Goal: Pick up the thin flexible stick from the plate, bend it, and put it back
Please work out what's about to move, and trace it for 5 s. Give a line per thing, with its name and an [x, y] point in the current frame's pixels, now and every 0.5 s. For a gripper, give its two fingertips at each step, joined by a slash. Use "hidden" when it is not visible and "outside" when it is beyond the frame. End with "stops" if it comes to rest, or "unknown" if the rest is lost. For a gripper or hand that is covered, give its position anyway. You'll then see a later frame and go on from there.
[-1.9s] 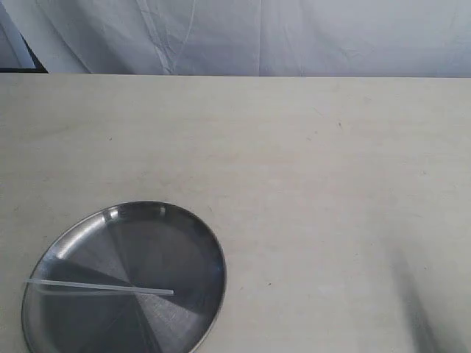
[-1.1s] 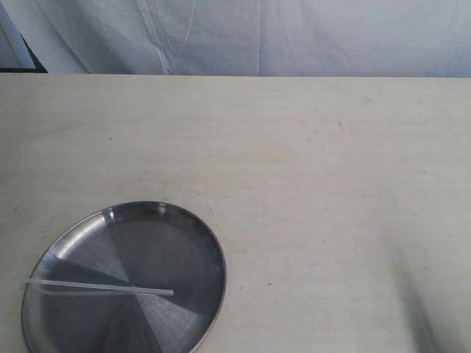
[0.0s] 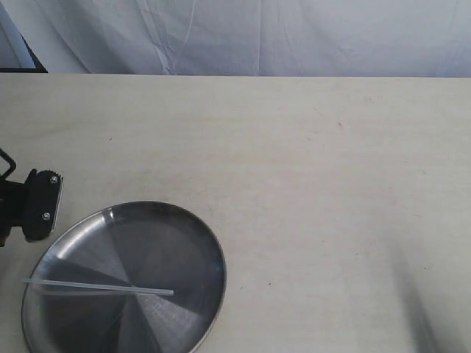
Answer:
robot's left gripper: outside [2, 252]/outside [17, 260]/[3, 304] [13, 276]/[8, 293] [9, 282]/[9, 283] [4, 278]/[4, 278] [15, 250]/[4, 297] [24, 253]/[12, 300] [15, 280]/[14, 281] [20, 267]/[19, 268] [59, 248]/[50, 291]

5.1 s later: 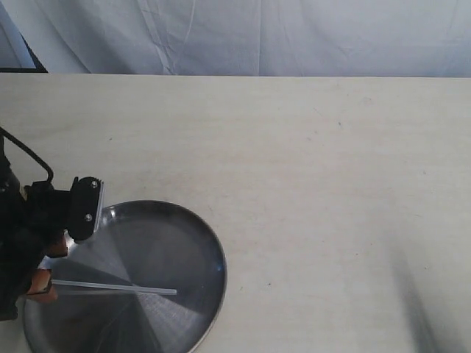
thin translucent glow stick: [102, 286] [102, 286] [102, 285] [104, 281] [124, 261] [178, 208] [222, 173] [233, 168] [235, 167] [237, 166] [238, 164]
robot's left gripper: [59, 253]/[49, 296] [61, 262]/[50, 303] [61, 273]/[54, 299] [58, 284]/[57, 289] [74, 280]/[73, 284] [137, 242]/[138, 246] [200, 222]/[201, 225] [205, 225]/[206, 228] [207, 228]/[208, 232] [209, 226]/[210, 230] [211, 224]/[211, 227]
robot's right gripper: outside outside outside outside outside outside outside outside outside [288, 65]/[313, 86] [223, 98]/[249, 113]

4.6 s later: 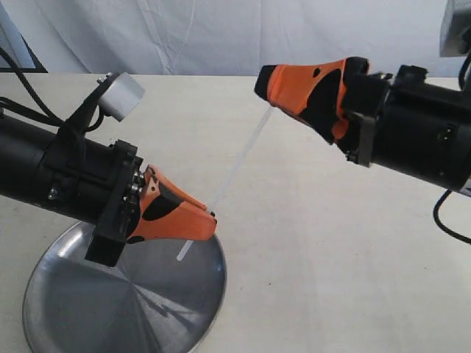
thin translucent glow stick: [238, 165] [238, 163] [239, 160] [242, 157] [246, 150] [248, 151] [250, 148] [251, 149] [251, 156] [249, 165] [242, 178]
robot's left gripper: [210, 226]/[210, 229] [211, 223]/[212, 227] [213, 225]/[214, 228] [219, 221]/[219, 225] [224, 210]/[224, 214] [227, 205]/[226, 210] [232, 189]/[232, 194] [234, 181]/[234, 186] [234, 177]/[234, 182] [233, 170]/[232, 176] [232, 142]/[233, 147]
robot's right gripper: [268, 71]/[292, 92] [218, 102]/[237, 112] [228, 109]/[229, 109] [229, 106]/[230, 107] [230, 106]/[231, 107] [229, 112]/[231, 113] [232, 115]/[234, 115] [233, 116]/[235, 116] [237, 126]/[238, 126] [233, 150]/[234, 151] [221, 178]/[222, 179]

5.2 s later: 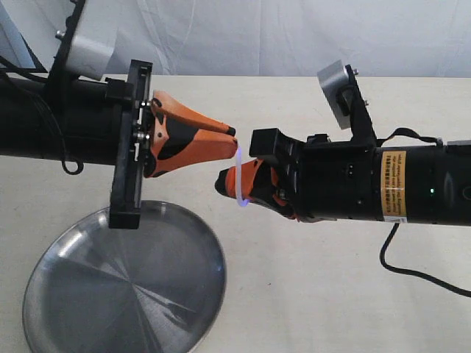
thin translucent glow stick: [239, 184] [235, 190] [234, 198] [235, 207] [244, 219] [246, 220] [247, 219] [242, 207] [238, 195] [233, 190] [233, 188]
robot's left gripper: [231, 141]/[232, 145] [229, 142]/[230, 146] [230, 151]/[231, 155] [237, 165]/[237, 169] [247, 181]/[247, 186] [247, 179]/[247, 184] [246, 184]/[247, 188] [232, 178]/[233, 182] [239, 182]/[240, 185] [212, 166]/[218, 178] [137, 130]/[163, 160]
robot's right gripper: [219, 180]/[220, 181] [214, 185]/[215, 186] [207, 194]/[208, 194] [204, 204]/[205, 204] [210, 219]/[211, 219] [212, 216]/[213, 216] [218, 226]/[219, 226] [248, 190]/[249, 189] [205, 187]/[206, 186] [211, 177]/[212, 176] [190, 175]/[191, 174]

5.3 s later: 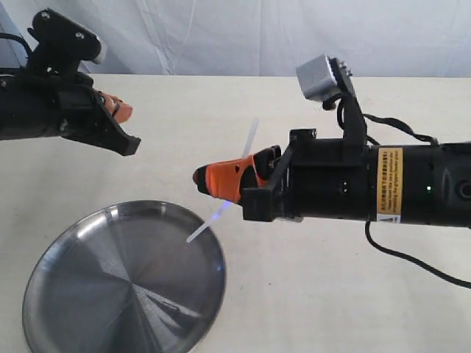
thin translucent glow stick: [233, 188] [165, 244] [146, 267] [147, 275] [141, 277] [137, 279] stops
robot's left gripper: [121, 106]/[131, 112] [97, 65]/[98, 65] [50, 34]/[50, 34] [56, 36]/[57, 36] [53, 34]/[53, 35] [56, 39]/[57, 39] [13, 48]/[13, 49] [7, 93]/[7, 94] [5, 95]/[6, 95] stops
robot's right gripper: [201, 175]/[202, 174] [127, 229]/[128, 229] [115, 246]/[125, 248] [102, 254]/[139, 252] [111, 254]/[144, 233] [121, 212]/[157, 189] [165, 129]/[167, 128] [297, 144]/[297, 144] [365, 89]/[365, 89] outside outside

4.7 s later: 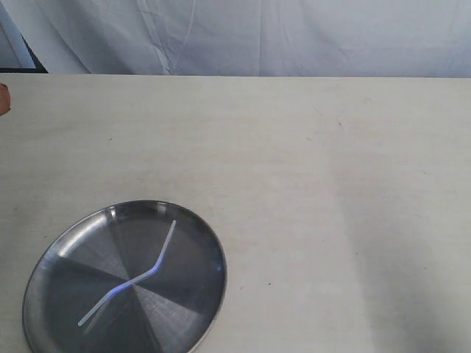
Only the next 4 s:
robot's left gripper: [4, 96]/[5, 96] [4, 96]/[5, 96] [4, 96]/[5, 96] [4, 96]/[5, 96] outside outside outside outside outside

